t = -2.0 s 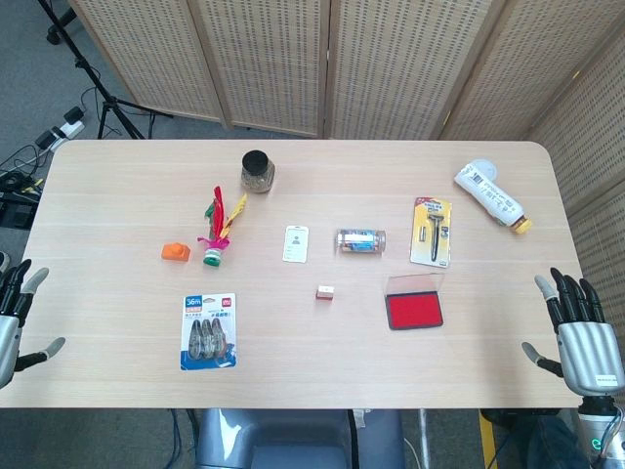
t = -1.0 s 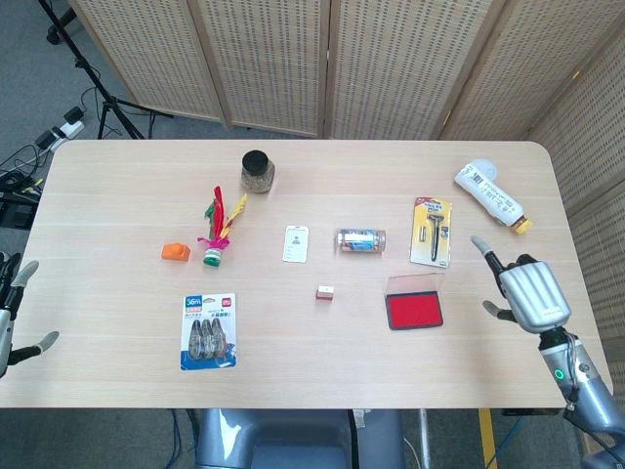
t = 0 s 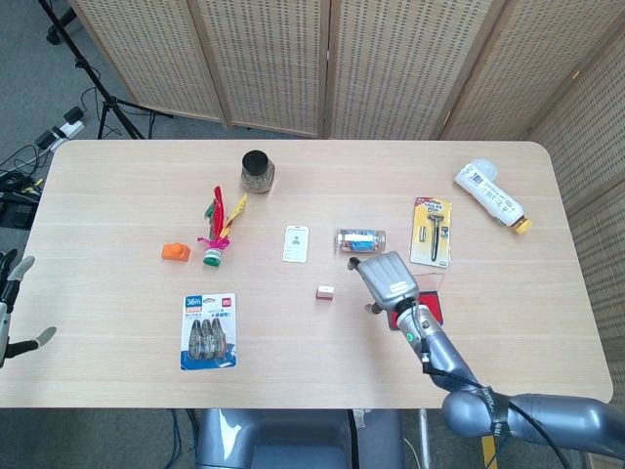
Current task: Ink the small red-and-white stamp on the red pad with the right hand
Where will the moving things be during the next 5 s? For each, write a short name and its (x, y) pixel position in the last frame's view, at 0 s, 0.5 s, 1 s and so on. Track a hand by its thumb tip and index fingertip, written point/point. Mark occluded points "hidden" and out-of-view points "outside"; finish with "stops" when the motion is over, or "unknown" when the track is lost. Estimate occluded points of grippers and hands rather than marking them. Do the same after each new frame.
small red-and-white stamp: (325, 292) (325, 292) (325, 292) (325, 292) (325, 292) (324, 291) (325, 290) (344, 300) (378, 316) (411, 309) (409, 305)
right robot hand: (367, 307)/(351, 266) (345, 305)/(334, 272) (334, 301)/(327, 275) (330, 298)/(325, 278) (328, 295)/(326, 282) (327, 293)/(325, 283) (328, 292)/(326, 282) (347, 302)/(344, 293) (382, 318)/(378, 309) (415, 311)/(411, 301) (414, 308)/(410, 298)

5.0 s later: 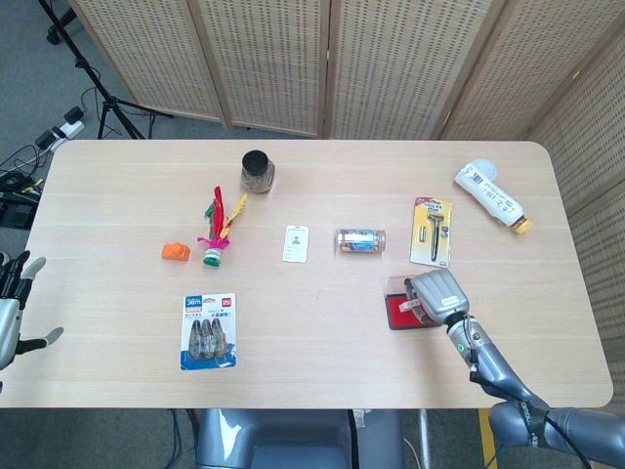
small red-and-white stamp: (409, 305) (409, 308) (409, 309) (409, 309) (409, 310) (414, 309) (436, 298) (450, 301) (454, 303) (452, 306) (454, 309)
right robot hand: (414, 308)/(410, 298) (414, 311)/(410, 300) (414, 312)/(410, 301) (414, 312)/(411, 302) (413, 313)/(409, 303) (418, 312)/(415, 302) (442, 301)/(440, 292) (458, 304)/(455, 294) (461, 307)/(459, 296) stops

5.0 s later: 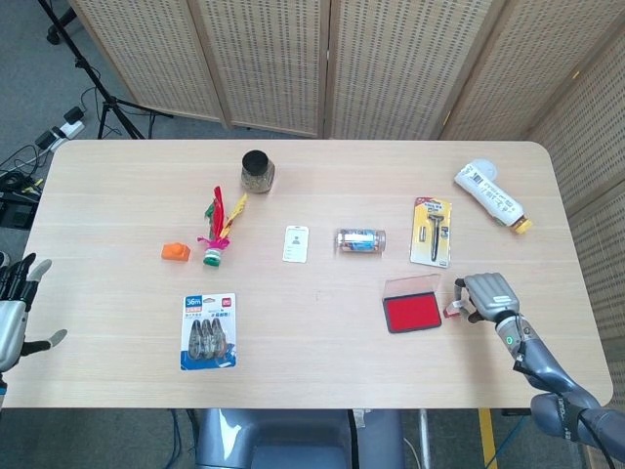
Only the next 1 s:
right robot hand: (461, 310)/(457, 299) (464, 312)/(458, 298) (478, 309)/(470, 287)

